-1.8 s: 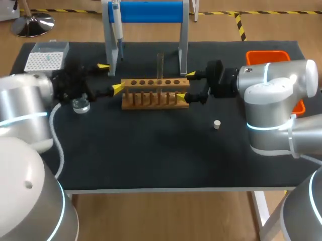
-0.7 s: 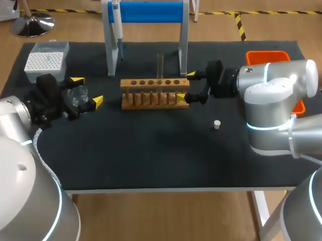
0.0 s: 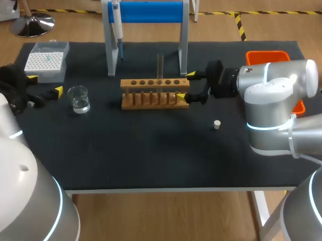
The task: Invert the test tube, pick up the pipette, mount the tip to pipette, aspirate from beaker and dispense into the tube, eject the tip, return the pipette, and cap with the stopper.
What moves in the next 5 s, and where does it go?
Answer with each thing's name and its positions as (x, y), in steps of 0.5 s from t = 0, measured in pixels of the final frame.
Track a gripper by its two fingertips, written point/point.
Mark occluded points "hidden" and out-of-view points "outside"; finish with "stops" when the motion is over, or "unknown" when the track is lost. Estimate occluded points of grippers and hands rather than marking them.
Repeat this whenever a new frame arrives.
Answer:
robot's left gripper: (39, 79)/(61, 88) (24, 73)/(47, 80) (21, 67)/(43, 73) (24, 61)/(45, 67) (24, 62)/(45, 67) (23, 58)/(44, 64) (26, 57)/(48, 61) (31, 55)/(52, 59) (34, 55)/(55, 58) (41, 55)/(54, 56) (42, 55)/(53, 56)

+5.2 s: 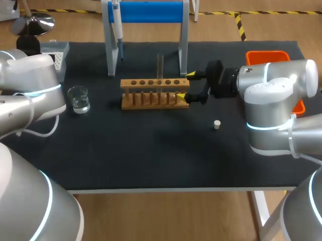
translucent blue pipette tip: hidden hidden hidden hidden hidden hidden (53, 45) (60, 43) (47, 47) (74, 52) (100, 59)
robot's left gripper: (42, 55)/(53, 56) (44, 55)/(52, 56) (45, 56)/(51, 56) (48, 56)/(49, 56) (46, 52)/(47, 52) (43, 45)/(45, 45) (49, 35)/(51, 35) (59, 30)/(60, 31) (47, 34)/(48, 35) (73, 41)/(74, 42) (110, 52)/(110, 53)

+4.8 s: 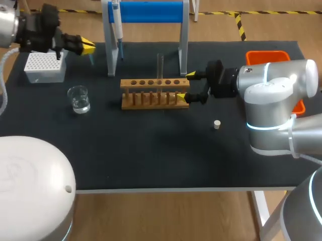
translucent blue pipette tip: (91, 56) (114, 63) (132, 69) stops
robot's left gripper: (95, 47)/(95, 49) (126, 56)/(126, 57) (138, 61)/(138, 62) stops
robot's right gripper: (176, 96)/(184, 79) (176, 96)/(184, 79) (176, 96)/(184, 79) (176, 95)/(183, 77) (182, 95)/(184, 75) (176, 89)/(175, 69) (156, 82)/(153, 63) (145, 81)/(141, 63) (136, 83)/(134, 64) (127, 80)/(126, 61) (122, 77)/(122, 63)

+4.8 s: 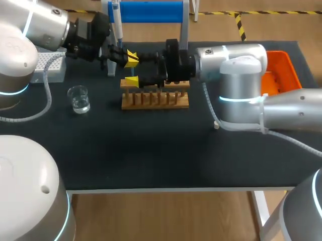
translucent blue pipette tip: (132, 69) (132, 69) (135, 70) (154, 75) (196, 80) (224, 88) (235, 91) stops
robot's left gripper: (138, 61)/(138, 62) (138, 61)/(138, 62) (138, 60)/(138, 63) (137, 53)/(139, 70) (136, 52)/(139, 72) (136, 52)/(139, 72) (136, 52)/(139, 72) (130, 50)/(135, 68) (95, 30)/(108, 46) (84, 28)/(104, 41) (83, 25)/(105, 36)
robot's right gripper: (124, 80)/(123, 61) (122, 73)/(122, 65) (122, 71)/(122, 70) (141, 80)/(141, 79) (188, 81)/(188, 80) (220, 90)/(220, 88) (225, 93)/(225, 92) stops

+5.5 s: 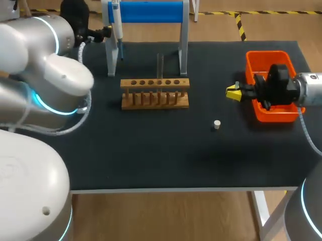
robot's left gripper: (85, 20)/(109, 27) (89, 19)/(113, 23) (93, 19)/(117, 21) (99, 15)/(123, 17) (104, 12)/(123, 14) (108, 13)/(122, 14) (110, 12)/(121, 13) (110, 12)/(121, 13) (111, 12)/(121, 12) (111, 12)/(121, 12) (113, 12)/(119, 12)

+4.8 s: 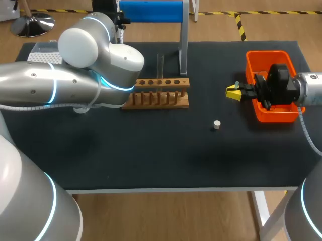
white pipette with blue nozzle: (118, 25) (115, 22) (113, 18) (112, 15) (102, 18) (109, 22) (125, 27) (126, 25) (142, 26) (159, 27) (172, 28)
robot's left gripper: (113, 12)/(119, 12) (111, 5)/(118, 5) outside outside (103, 0)/(108, 3) (113, 7)/(116, 10) (130, 13)/(130, 17) (132, 12)/(131, 16) (148, 5)/(147, 10) (173, 7)/(173, 13) (181, 12)/(181, 19)

